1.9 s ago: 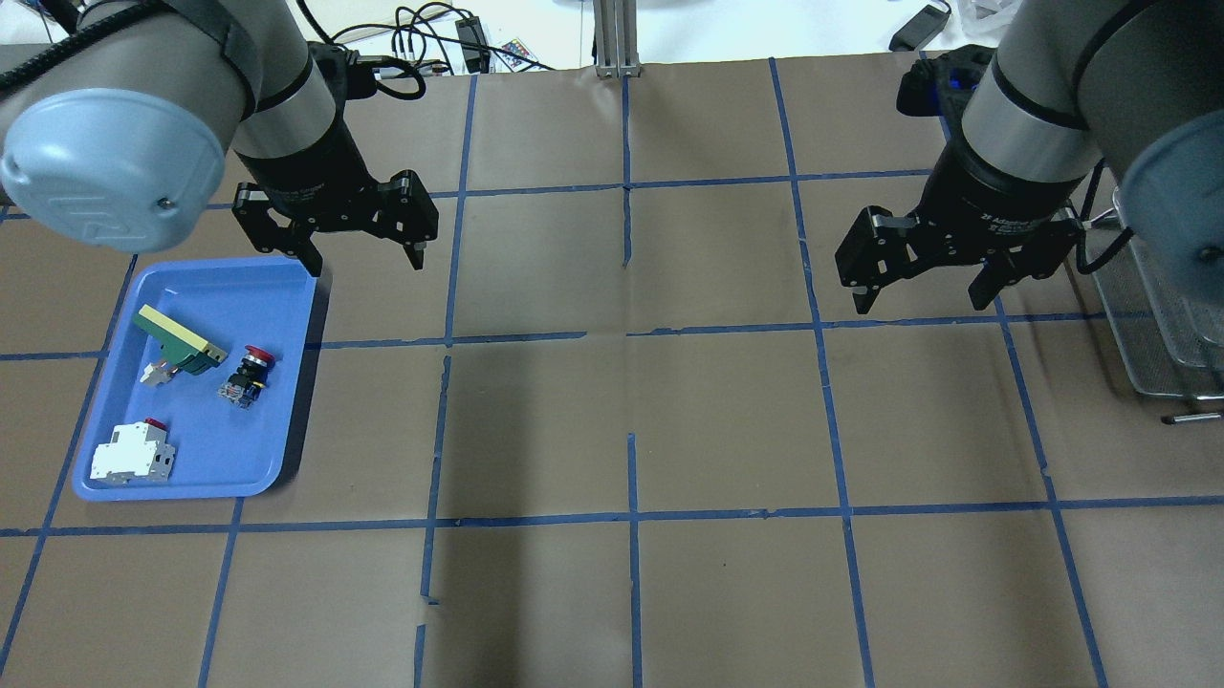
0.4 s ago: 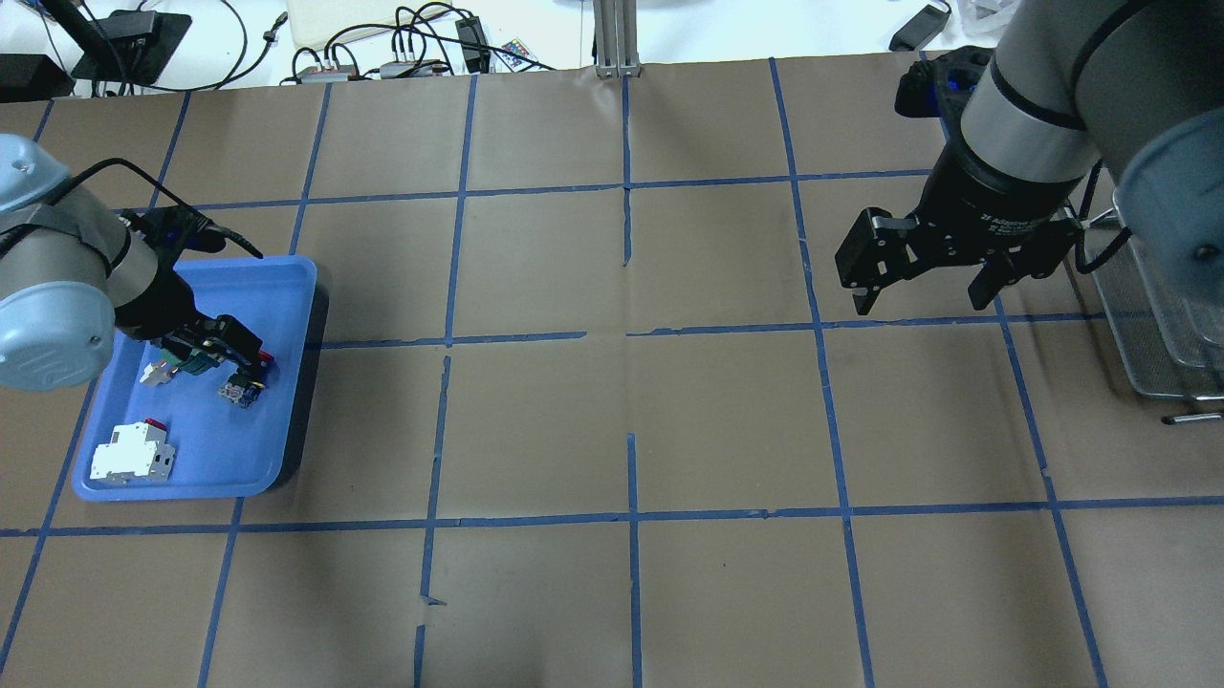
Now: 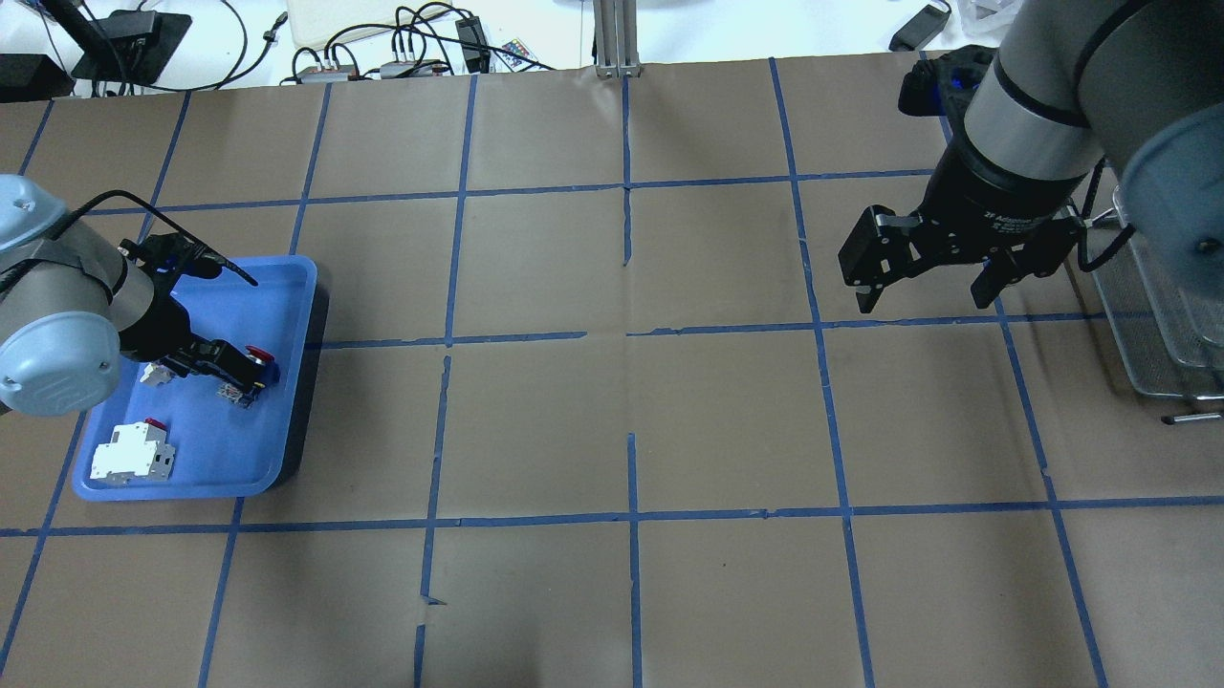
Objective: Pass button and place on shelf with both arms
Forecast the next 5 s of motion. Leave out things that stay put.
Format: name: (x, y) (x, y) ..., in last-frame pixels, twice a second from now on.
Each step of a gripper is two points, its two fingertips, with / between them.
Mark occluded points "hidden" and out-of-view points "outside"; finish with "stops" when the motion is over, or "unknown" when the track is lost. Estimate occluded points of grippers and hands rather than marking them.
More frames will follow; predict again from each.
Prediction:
red-capped push button: (247, 376) (247, 376) (247, 376) (240, 366) (269, 336) (350, 294) (440, 258) (556, 247) (634, 255) (686, 235) (715, 229)
robot's left gripper: (190, 371)/(248, 385) (204, 370)/(256, 387) (217, 379)/(262, 395) (226, 380)/(248, 389) (226, 336)/(247, 349) (315, 274)/(330, 294) (421, 249)/(426, 276) (534, 233)/(533, 263) (620, 250)/(618, 282) (669, 223)/(671, 256) (689, 220)/(691, 253)
robot's right gripper: (867, 305)/(972, 301) (869, 306)/(974, 303) (866, 316)/(948, 277) (829, 288)/(880, 233) (824, 270)/(864, 209) (825, 268)/(862, 205) (834, 248)/(861, 184) (828, 244)/(840, 176) (823, 238)/(829, 169) (792, 240)/(799, 172) (775, 241)/(783, 173)

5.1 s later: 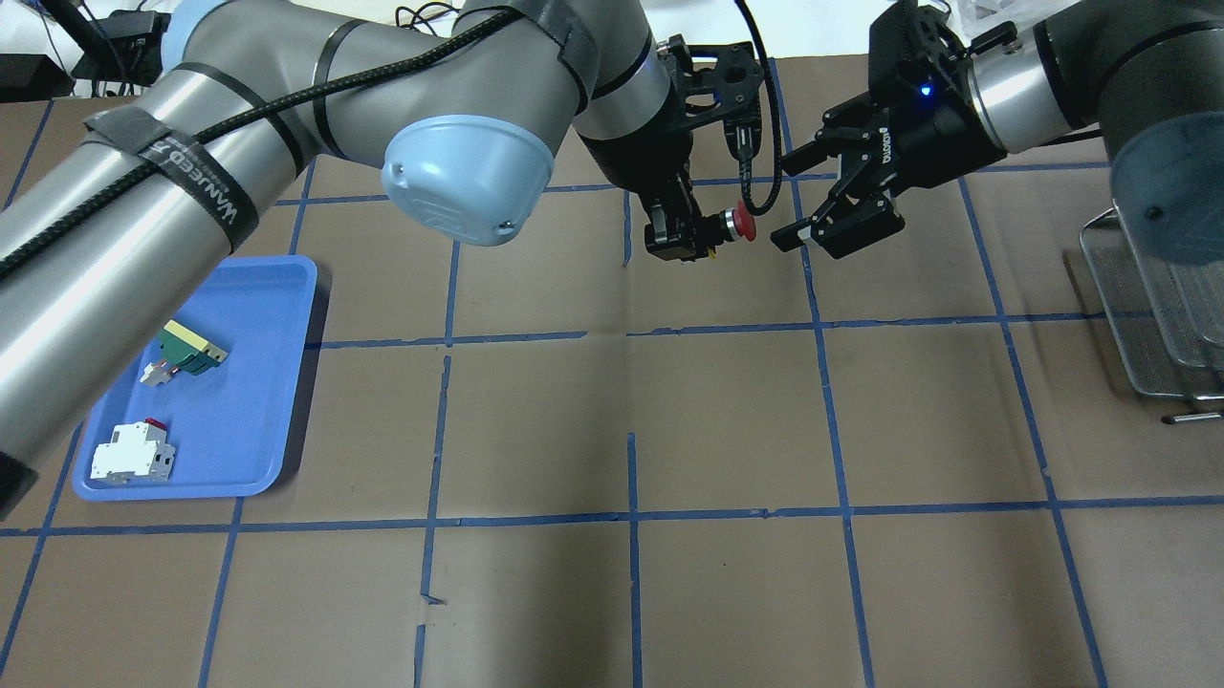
red-capped push button: (717, 229) (726, 228) (737, 225) (744, 223) (744, 221) (748, 219) (755, 218) (824, 200) (988, 172) (1115, 166) hidden
robot's left gripper: (690, 220)/(693, 254) (699, 220)/(702, 253) (711, 218)/(714, 253) (716, 216)/(719, 251) (717, 216)/(720, 250) (718, 212)/(722, 247) (712, 164)/(722, 238) (583, 122)/(609, 205) (387, 140)/(450, 200) (296, 219)/(381, 250) (289, 282)/(374, 306)
robot's right gripper: (775, 241)/(783, 173) (766, 247)/(774, 178) (760, 247)/(767, 179) (752, 248)/(759, 184) (747, 242)/(752, 199) (747, 237)/(750, 207) (747, 237)/(751, 208) (817, 222)/(821, 195) (994, 177)/(1001, 152) (1155, 185)/(1168, 161) outside

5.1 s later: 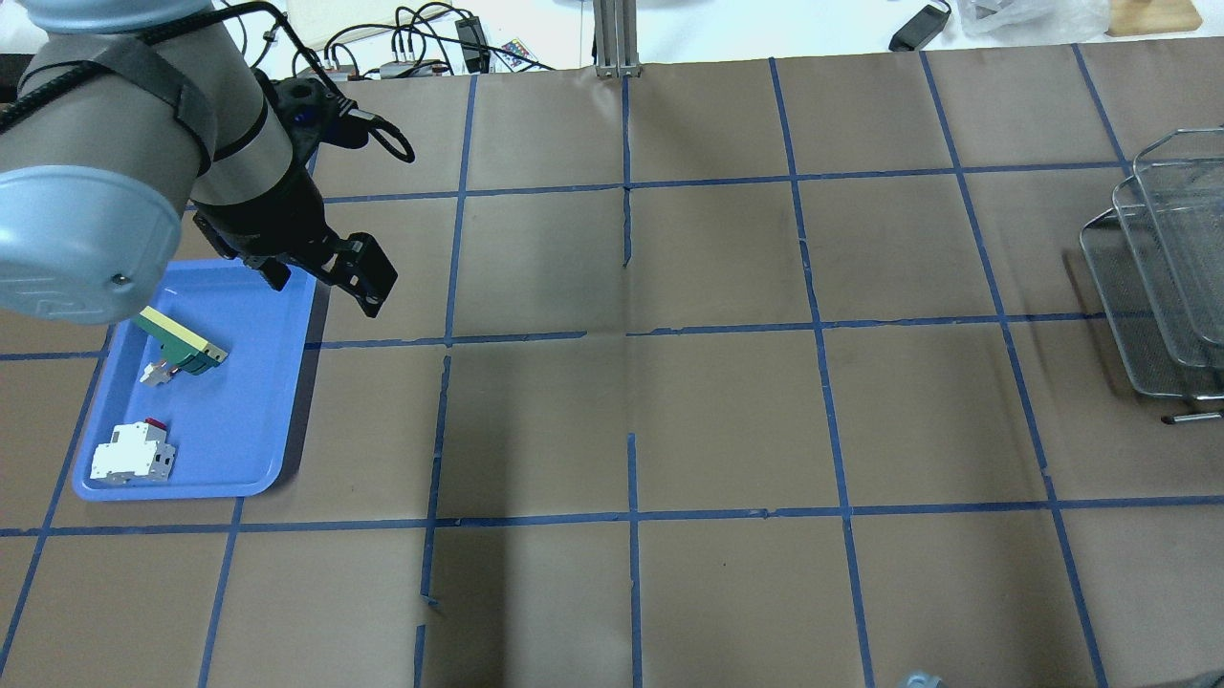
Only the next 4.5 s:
robot's left gripper: (287, 284)/(373, 307) (260, 273)/(351, 286) (268, 263)/(361, 265) (283, 258)/(377, 260) stops
robot's right gripper: outside outside outside outside outside outside (1146, 245)/outside (955, 243)/(1060, 236) (857, 267)/(964, 262) (866, 288)/(973, 284)

